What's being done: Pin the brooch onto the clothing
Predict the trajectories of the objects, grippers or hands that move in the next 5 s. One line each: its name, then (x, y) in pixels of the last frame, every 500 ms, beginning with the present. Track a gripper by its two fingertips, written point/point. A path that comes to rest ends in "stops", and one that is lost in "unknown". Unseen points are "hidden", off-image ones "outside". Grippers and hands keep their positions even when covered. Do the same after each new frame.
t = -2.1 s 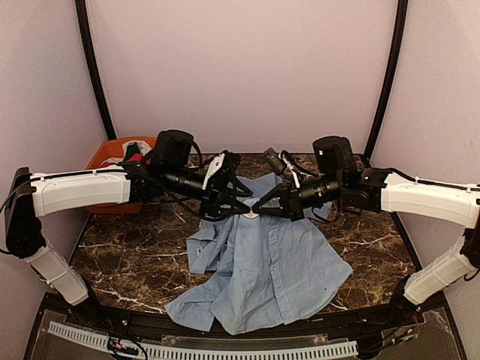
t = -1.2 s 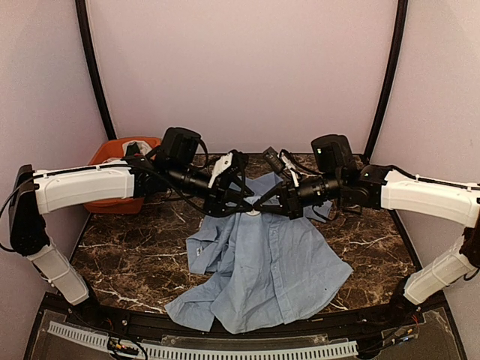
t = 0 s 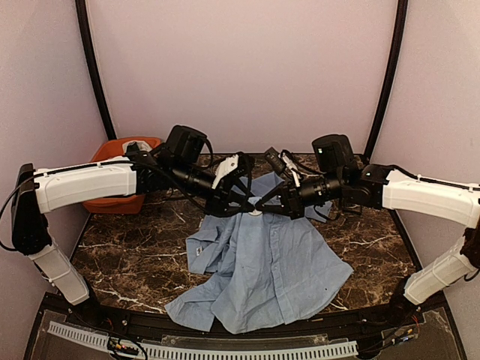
round white brooch: (255, 210) (252, 207) (254, 207) hidden hidden hidden (265, 213) stops
robot's left gripper: (253, 198)/(253, 209) (238, 184)/(241, 204) (238, 192)/(241, 222) (251, 204)/(252, 225) (254, 210)/(255, 214) (256, 210)/(257, 213) (244, 198)/(250, 211) (203, 184)/(215, 193) (182, 225)/(198, 234) (185, 242)/(201, 248) (191, 241)/(199, 244)
robot's right gripper: (256, 207)/(256, 207) (256, 203)/(256, 203) (257, 202)/(257, 203) (256, 206)/(256, 206) (257, 208)/(257, 211) (271, 191)/(280, 192) (286, 214)/(301, 194) (289, 157)/(311, 143) (261, 162)/(275, 155) (245, 183)/(257, 173) (245, 185)/(248, 181)

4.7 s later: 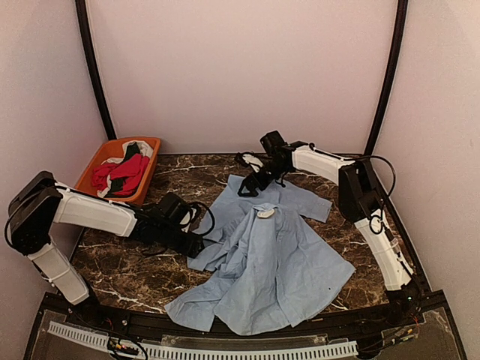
light blue shirt: (265, 258) (268, 259) (261, 255) (257, 253) stops
round white brooch: (265, 213) (271, 213) (257, 216) (248, 218) stops
robot's left gripper: (185, 242)/(202, 248) (200, 235)/(201, 236) (177, 217)/(178, 218) (164, 196)/(181, 201) (176, 168)/(199, 178) (194, 173)/(216, 186) (196, 174)/(217, 188) (196, 173)/(218, 187) (200, 177)/(221, 191) (216, 191)/(234, 205) (222, 197)/(240, 212)
robot's right gripper: (241, 194)/(252, 183) (250, 184)/(250, 184) (267, 174)/(270, 171) (273, 155)/(285, 149) (267, 181)/(273, 184) (261, 208)/(265, 215) (257, 216)/(261, 223) (254, 216)/(257, 223) (252, 214)/(255, 221) (252, 213)/(254, 219) (251, 217)/(252, 219)

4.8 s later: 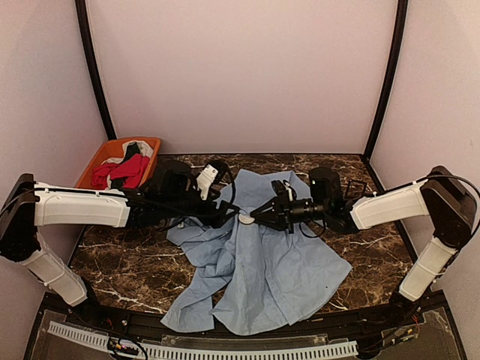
round white brooch: (246, 219) (247, 221) (248, 222) (250, 223) (251, 223) (251, 225) (250, 226) (250, 227) stops
robot's left gripper: (220, 195)/(239, 210) (223, 198)/(241, 213) (222, 193)/(240, 207) (234, 208)/(244, 213) (240, 219)/(245, 221) (246, 217)/(246, 216) (246, 219)/(246, 219) (246, 221)/(246, 223) (246, 223)/(246, 225) (245, 221)/(246, 224) (246, 224)/(247, 229)
robot's right gripper: (251, 215)/(253, 219) (251, 217)/(251, 217) (252, 219)/(253, 219) (256, 220)/(256, 220) (256, 220)/(256, 219) (256, 221)/(256, 221) (256, 221)/(256, 221) (254, 223)/(254, 223) stops

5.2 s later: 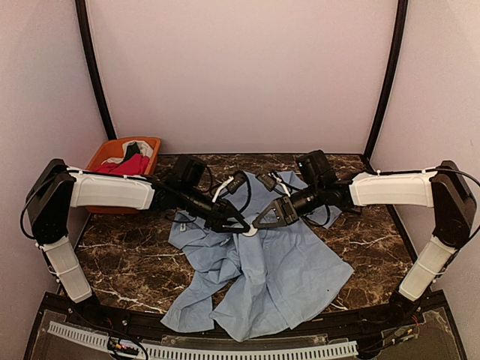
round white brooch: (250, 230) (250, 229) (251, 228) (251, 228) (251, 227) (251, 226) (251, 221) (250, 217) (249, 215) stops
robot's left gripper: (247, 224)/(248, 230) (245, 223)/(248, 228) (247, 224)/(248, 226) (249, 226)/(249, 226) (249, 225)/(249, 226) (247, 224)/(248, 225) (248, 219)/(248, 220) (248, 215)/(248, 216) (247, 214)/(247, 215) (247, 213)/(247, 213) (244, 208)/(245, 209)
robot's right gripper: (254, 226)/(254, 226) (255, 225)/(255, 225) (255, 224)/(255, 224) (255, 224)/(256, 224) (255, 225)/(256, 224) (253, 225)/(254, 223) (255, 227)/(256, 226) (253, 221)/(254, 221) (251, 217)/(252, 217) (250, 214)/(250, 214) (255, 211)/(255, 211)

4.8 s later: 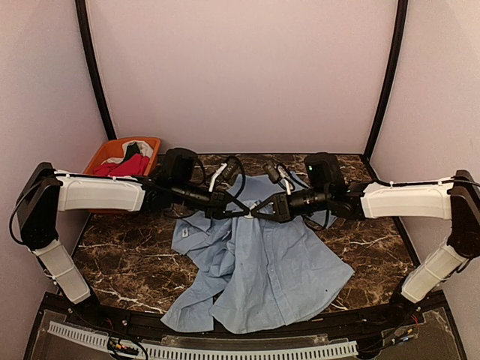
robot's left gripper: (246, 210)/(247, 211) (238, 207)/(241, 209) (241, 199)/(243, 206) (238, 204)/(237, 214) (243, 202)/(242, 211) (244, 211)/(243, 220) (243, 210)/(243, 219) (242, 210)/(241, 219) (243, 209)/(241, 217) stops

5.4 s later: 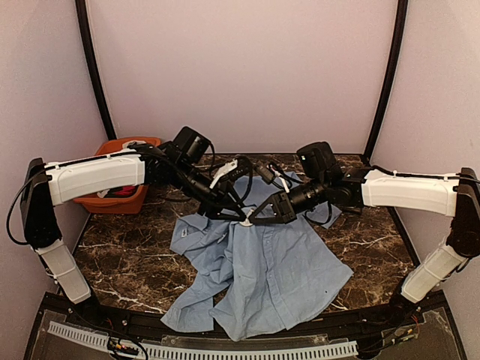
round white brooch: (247, 220) (248, 219) (249, 218) (249, 217) (246, 216) (246, 213) (251, 214) (256, 218) stops
robot's left gripper: (245, 211)/(245, 219) (245, 211)/(246, 219) (244, 210)/(245, 217) (243, 208)/(244, 216) (230, 204)/(233, 216) (230, 216)/(234, 230) (229, 217)/(234, 229) (186, 211)/(200, 221) (168, 221)/(190, 231) (173, 232)/(191, 240) (188, 229)/(189, 229)
robot's right gripper: (250, 220)/(250, 220) (250, 220)/(251, 220) (251, 217)/(251, 217) (252, 218)/(252, 217) (248, 216)/(248, 216) (251, 212)/(251, 213) (257, 193)/(257, 200) (261, 133)/(273, 129) (249, 181)/(261, 172) (239, 183)/(248, 175) (241, 189)/(250, 182)

